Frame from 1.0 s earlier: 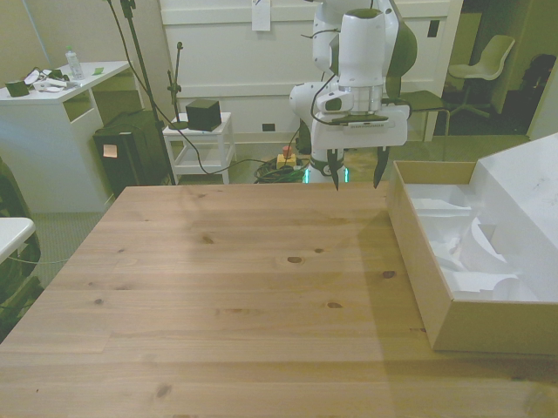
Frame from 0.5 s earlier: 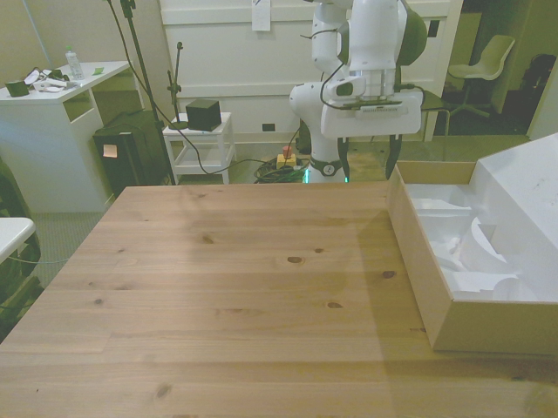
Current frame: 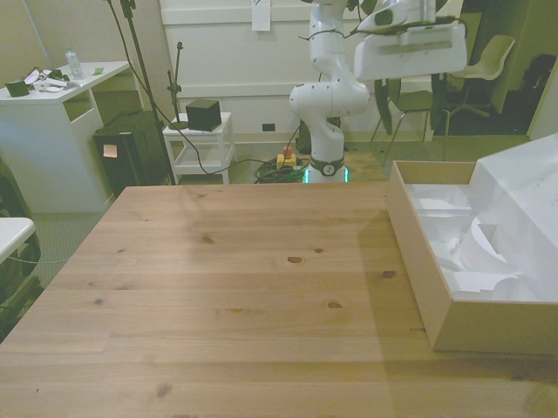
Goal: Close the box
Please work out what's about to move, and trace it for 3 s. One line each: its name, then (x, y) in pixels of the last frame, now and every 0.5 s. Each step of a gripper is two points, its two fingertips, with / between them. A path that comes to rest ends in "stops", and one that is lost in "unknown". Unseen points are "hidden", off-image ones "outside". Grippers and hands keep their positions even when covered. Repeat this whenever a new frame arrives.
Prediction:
cardboard box with hinged lid: (487, 250) (487, 250) (487, 250) (487, 250) (487, 251) (487, 235) (474, 259)
gripper: (390, 132)/(430, 128) (465, 93)/(494, 90) (548, 84)/(556, 87) outside outside (537, 83)/(547, 94) (359, 146)/(397, 142)

